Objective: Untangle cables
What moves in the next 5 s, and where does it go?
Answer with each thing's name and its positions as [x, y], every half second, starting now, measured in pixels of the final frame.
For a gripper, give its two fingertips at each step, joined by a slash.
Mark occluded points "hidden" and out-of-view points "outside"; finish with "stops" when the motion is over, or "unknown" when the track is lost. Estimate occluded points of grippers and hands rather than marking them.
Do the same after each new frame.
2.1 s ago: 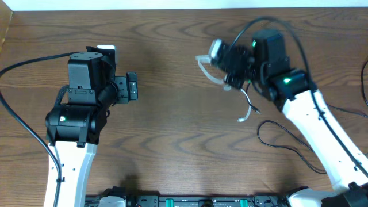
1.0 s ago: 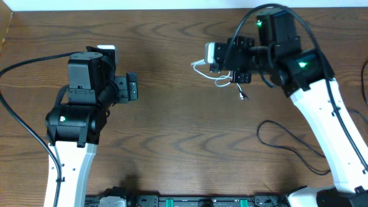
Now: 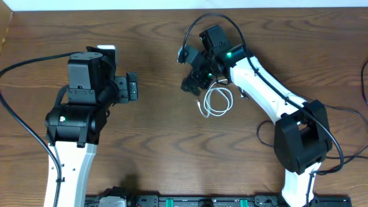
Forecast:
white cable: [218, 98] [219, 97] [220, 97] [220, 97] [220, 97] [220, 97] [219, 97] [225, 94] [241, 84] [237, 84] [237, 84]
robot's right gripper: [182, 87]/[195, 67] [177, 87]/[198, 74] [199, 72]/[226, 71] [221, 74]/[247, 69] [234, 89]/[252, 73] [228, 91]/[235, 76] [225, 90]/[227, 85] [242, 84]/[242, 84] [248, 63]/[248, 63] [207, 85]/[213, 73] [227, 72]/[255, 66]

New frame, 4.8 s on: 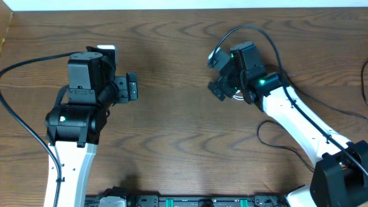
robot's right gripper: [212, 83]/[232, 64] [225, 70]/[251, 70] [231, 73]/[255, 83] [231, 76]/[254, 88] [232, 79]/[255, 90] [233, 83]/[256, 94] [233, 82]/[255, 94] [224, 78]/[247, 88] [239, 70]/[262, 83] [259, 75]/[287, 82] [253, 97]/[270, 93]

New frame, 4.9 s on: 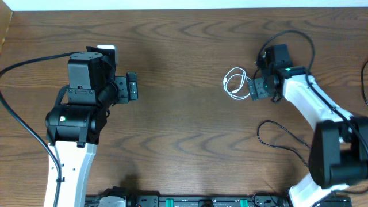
black cable: [311, 124] [311, 125] [311, 125] [311, 130] [311, 136] [309, 142] stops
robot's right gripper: [253, 92]/[275, 87] [252, 90]/[264, 87] [254, 90]/[255, 90] [264, 93]/[264, 93] [308, 101]/[308, 101] [350, 119]/[350, 120] [343, 108]/[363, 128] [299, 102]/[317, 114] [255, 104]/[277, 109] [245, 108]/[272, 112] [234, 106]/[262, 112]

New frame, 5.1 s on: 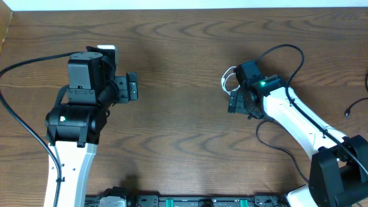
black cable: [308, 145] [308, 145] [308, 143] [308, 143] [309, 143] [321, 140] [338, 137] [353, 130] [359, 99] [356, 121] [358, 119]
robot's right gripper: [235, 108]/[262, 114] [242, 124]/[259, 132] [250, 124]/[251, 125] [251, 124]/[251, 124] [251, 124]/[251, 124] [274, 116]/[274, 116] [354, 99]/[354, 99] outside outside outside [285, 65]/[310, 73]

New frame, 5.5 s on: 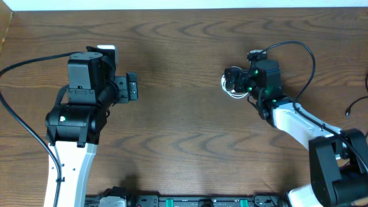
white cable: [236, 83] [237, 79] [282, 59] [333, 70] hidden hidden [342, 85] stops
robot's left gripper: [100, 76]/[132, 77] [100, 76]/[132, 77] [100, 76]/[132, 77] [100, 76]/[132, 77] [100, 76]/[132, 77] [100, 76]/[132, 77] [100, 76]/[132, 77] [100, 76]/[132, 77] [100, 76]/[132, 77] [100, 76]/[132, 77] [97, 84]/[130, 85]
robot's right gripper: [226, 70]/[248, 71] [237, 76]/[237, 76] [277, 50]/[277, 50] [347, 65]/[347, 65] [326, 65]/[348, 82] [278, 58]/[306, 64] [260, 84]/[287, 88] stops

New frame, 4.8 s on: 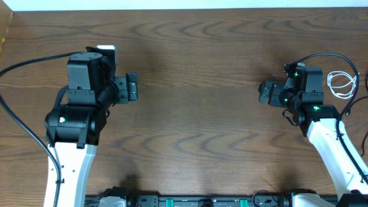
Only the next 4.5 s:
robot's left gripper: [100, 76]/[132, 77] [93, 92]/[127, 94] [95, 90]/[129, 91] [101, 104]/[133, 106] [112, 114]/[141, 116] [110, 117]/[137, 116] [109, 118]/[136, 116] [97, 120]/[124, 114] stops

